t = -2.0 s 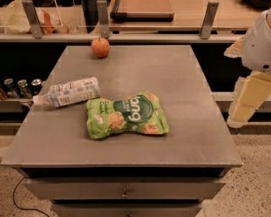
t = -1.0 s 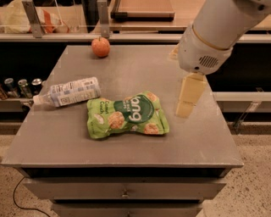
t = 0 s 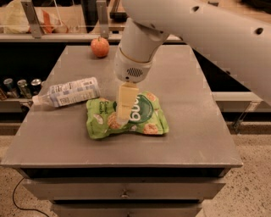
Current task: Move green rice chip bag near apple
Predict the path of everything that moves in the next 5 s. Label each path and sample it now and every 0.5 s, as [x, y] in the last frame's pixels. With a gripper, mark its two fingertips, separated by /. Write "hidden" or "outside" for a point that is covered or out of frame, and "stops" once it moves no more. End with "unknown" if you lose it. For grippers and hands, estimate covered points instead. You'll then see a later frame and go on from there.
green rice chip bag: [127, 115] [127, 115] [127, 115] [128, 112] [128, 111] [138, 105] [147, 95] [151, 84] [153, 77] [152, 72] [149, 62]
robot gripper with yellow fingers: [122, 123]/[119, 73] [117, 128]/[118, 82] [116, 131]/[119, 89] [116, 127]/[120, 102] [118, 123]/[120, 108] [128, 114]/[129, 102] [137, 103]/[138, 93] [142, 91]/[144, 82] [144, 84]/[146, 75] [144, 78]/[145, 70] [141, 69]/[142, 61]

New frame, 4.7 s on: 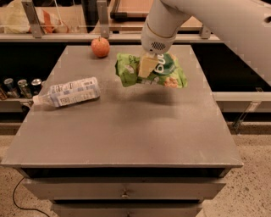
green rice chip bag: [151, 70] [148, 58] [144, 51] [140, 47] [135, 42] [135, 43] [135, 44] [135, 45] [135, 47] [135, 50] [136, 50]
robot gripper with yellow fingers: [143, 77]/[144, 68] [140, 65]/[142, 57] [137, 58]/[138, 51] [133, 53]/[134, 46] [129, 48]/[130, 42] [129, 49]/[130, 42] [129, 50]/[130, 43] [128, 51]/[130, 44] [127, 53]/[129, 46] [128, 55]/[129, 48] [128, 55]/[130, 48]

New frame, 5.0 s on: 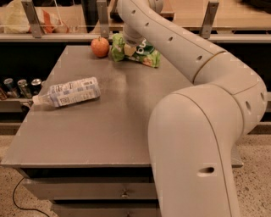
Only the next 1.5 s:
robot gripper with yellow fingers: [128, 55]/[130, 48] [127, 59]/[130, 46] [127, 62]/[130, 45] [127, 64]/[130, 43]

